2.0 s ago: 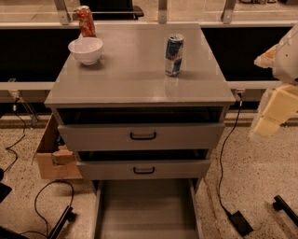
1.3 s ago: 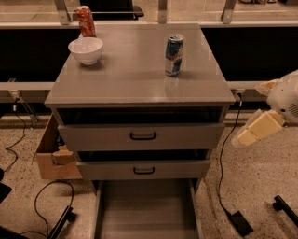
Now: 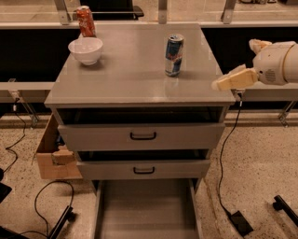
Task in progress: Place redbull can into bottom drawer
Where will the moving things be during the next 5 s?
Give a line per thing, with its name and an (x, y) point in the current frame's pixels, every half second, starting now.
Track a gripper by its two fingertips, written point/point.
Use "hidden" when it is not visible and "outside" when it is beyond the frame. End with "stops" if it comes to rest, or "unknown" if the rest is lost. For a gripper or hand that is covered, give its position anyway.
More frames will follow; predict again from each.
Red Bull can: (174, 55) (174, 55) (174, 55) (174, 55) (174, 55) (177, 53) (184, 48) (196, 43) (202, 57) (199, 100) (194, 128)
robot gripper: (213, 86)/(251, 42) (205, 81)/(243, 41) (184, 72)/(220, 39) (167, 66)/(199, 40) (158, 62)/(183, 42) (163, 54)/(180, 42) (173, 48)/(188, 36) (183, 43)/(201, 29) (188, 60)/(209, 42) (184, 102)/(206, 84) (180, 129)/(201, 113)

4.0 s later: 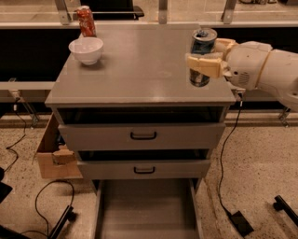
Red Bull can: (202, 57) (199, 100) (194, 128) (188, 149) (183, 169) (174, 168) (156, 175) (140, 184) (129, 191) (124, 193) (122, 198)
robot gripper: (188, 60)/(209, 42) (184, 102)/(206, 84) (180, 129)/(201, 113) (176, 149)/(194, 135) (171, 168)/(188, 156) (163, 168)/(180, 155) (145, 177)/(160, 162) (130, 187)/(141, 172) (119, 195)/(129, 181) (116, 197)/(125, 183) (114, 203)/(122, 188)

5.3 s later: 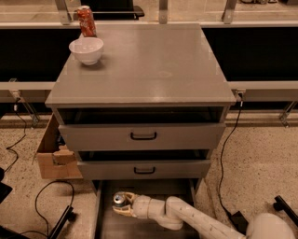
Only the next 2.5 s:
Red Bull can: (120, 202) (120, 204) (120, 206) (119, 208) (119, 209) (119, 213)
robot gripper: (113, 208)/(120, 193) (113, 210)/(120, 196) (113, 212)/(120, 198) (113, 214)/(119, 200) (112, 215)/(118, 200) (111, 225)/(119, 195)

